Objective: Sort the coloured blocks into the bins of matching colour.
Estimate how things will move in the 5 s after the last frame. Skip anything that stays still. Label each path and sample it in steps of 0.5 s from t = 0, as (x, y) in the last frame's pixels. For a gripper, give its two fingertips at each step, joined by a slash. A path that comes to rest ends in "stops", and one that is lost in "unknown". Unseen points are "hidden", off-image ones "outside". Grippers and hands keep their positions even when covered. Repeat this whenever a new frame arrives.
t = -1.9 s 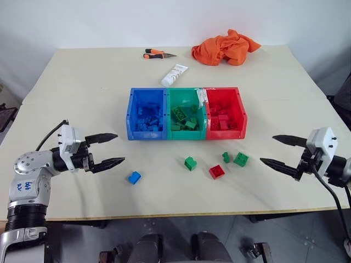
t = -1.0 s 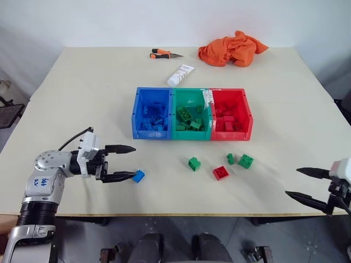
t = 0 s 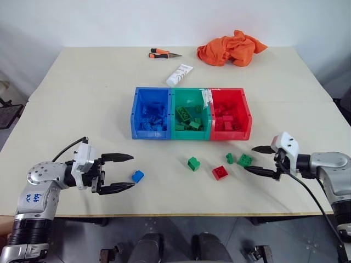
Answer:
square green block: (245, 161) (241, 157) (211, 115) (175, 118) (178, 121) stops
small narrow green block: (229, 158) (228, 158) (225, 157) (225, 157) (227, 157) (227, 157) (227, 157) (221, 141) (203, 121) (178, 118) (180, 118)
left gripper: (134, 158)/(135, 184) (131, 156)/(134, 182) (130, 148)/(135, 173) (132, 145)/(137, 169) (133, 146)/(137, 171) (132, 147)/(136, 172) (130, 150)/(135, 175) (130, 149)/(136, 174) (131, 146)/(137, 170) (129, 143)/(137, 169) (121, 149)/(127, 174)
right gripper: (251, 149)/(243, 168) (243, 153)/(237, 162) (214, 111)/(207, 122) (193, 90)/(181, 111) (238, 130)/(233, 155) (256, 147)/(252, 173) (233, 147)/(229, 170) (221, 133)/(218, 150) (205, 115)/(200, 127) (188, 94)/(179, 117) (248, 149)/(245, 174)

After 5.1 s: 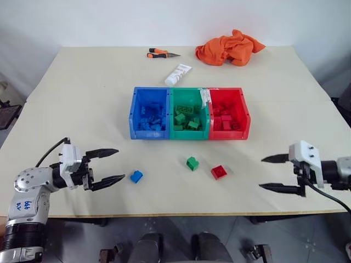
red block: (219, 173) (218, 173) (218, 173) (219, 157) (221, 110) (219, 111) (219, 112) (219, 112) (218, 112) hidden hidden
chunky green block: (192, 164) (192, 163) (190, 163) (191, 163) (191, 164) (192, 164) (193, 164) (193, 163) (193, 163) (194, 122) (191, 112)
left gripper: (119, 151)/(126, 175) (123, 149)/(129, 174) (126, 152)/(132, 179) (127, 150)/(134, 175) (132, 144)/(138, 169) (132, 145)/(138, 170) (121, 153)/(129, 177) (119, 153)/(128, 177) (122, 151)/(131, 175) (125, 150)/(133, 174) (128, 149)/(136, 173)
right gripper: (261, 161)/(258, 185) (228, 152)/(227, 178) (213, 162)/(217, 176) (217, 149)/(219, 160) (233, 97)/(224, 111) (228, 99)/(221, 121) (249, 144)/(248, 167) (228, 153)/(228, 173) (192, 157)/(192, 171) (194, 116)/(186, 130) (191, 94)/(182, 116)

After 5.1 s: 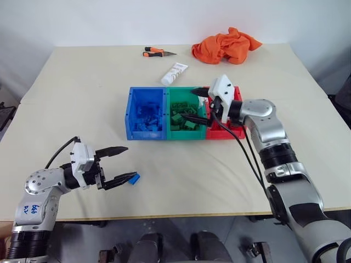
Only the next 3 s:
square green block: (175, 123) (174, 123) (177, 123) (179, 123) (181, 123) stops
small narrow green block: (177, 118) (176, 118) (178, 118) (181, 119) (183, 119) stops
red block: hidden (213, 111) (216, 111) (219, 112) (221, 112) stops
chunky green block: (190, 112) (189, 113) (191, 113) (194, 113) (196, 113) stops
blue block: (133, 178) (133, 178) (134, 175) (136, 172) (142, 159) (160, 120) (159, 121)
left gripper: (129, 148)/(137, 173) (111, 159)/(122, 180) (114, 165)/(124, 183) (129, 165)/(135, 176) (142, 155)/(147, 163) (158, 113)/(166, 122) (151, 104)/(165, 122)
right gripper: (190, 91)/(180, 115) (239, 133)/(237, 158) (247, 139)/(244, 164) (240, 138)/(237, 163) (237, 137)/(232, 161) (240, 136)/(234, 161) (245, 136)/(237, 161)

